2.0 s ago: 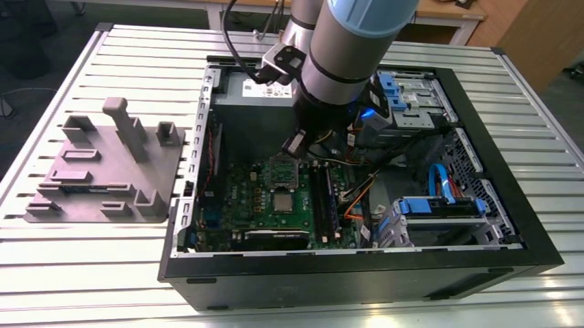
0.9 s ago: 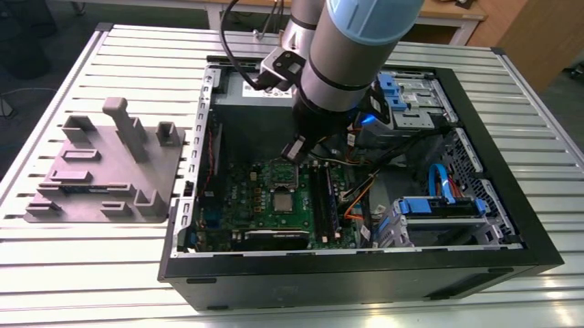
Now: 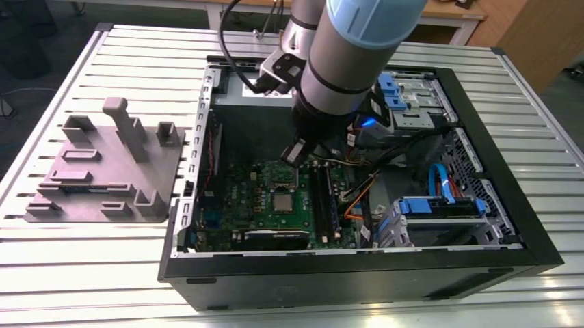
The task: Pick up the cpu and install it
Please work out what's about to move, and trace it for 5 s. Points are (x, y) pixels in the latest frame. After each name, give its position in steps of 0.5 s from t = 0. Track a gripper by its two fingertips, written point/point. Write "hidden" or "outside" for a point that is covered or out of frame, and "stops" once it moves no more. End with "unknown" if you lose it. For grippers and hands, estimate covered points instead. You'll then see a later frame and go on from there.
metal CPU socket retention frame: (283, 177) (283, 178) (283, 179) (283, 180) (283, 181) (283, 182) (283, 183) (283, 184) (283, 201) stops
gripper: (302, 159)/(302, 159) (302, 161)/(302, 161) (302, 162)/(302, 163) (302, 164)/(302, 164) (302, 166)/(302, 166) (302, 167)/(302, 167) (302, 169)/(302, 169) (302, 170)/(302, 170) (302, 171)/(301, 171) (300, 175)/(300, 175) (299, 178)/(299, 178)

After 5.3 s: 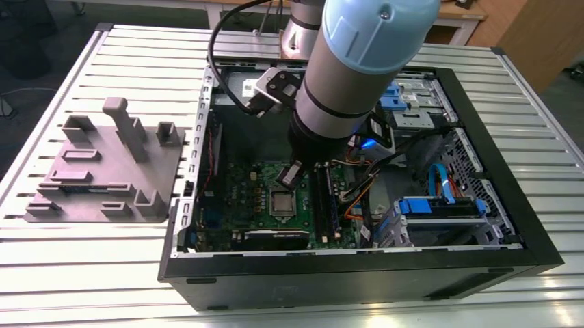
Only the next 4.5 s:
gripper: (299, 178)/(299, 178) (299, 178)/(299, 178) (299, 178)/(299, 178) (303, 177)/(303, 178) (304, 176)/(304, 176) (304, 174)/(304, 174) (305, 173)/(305, 174) (308, 172)/(308, 172) stops

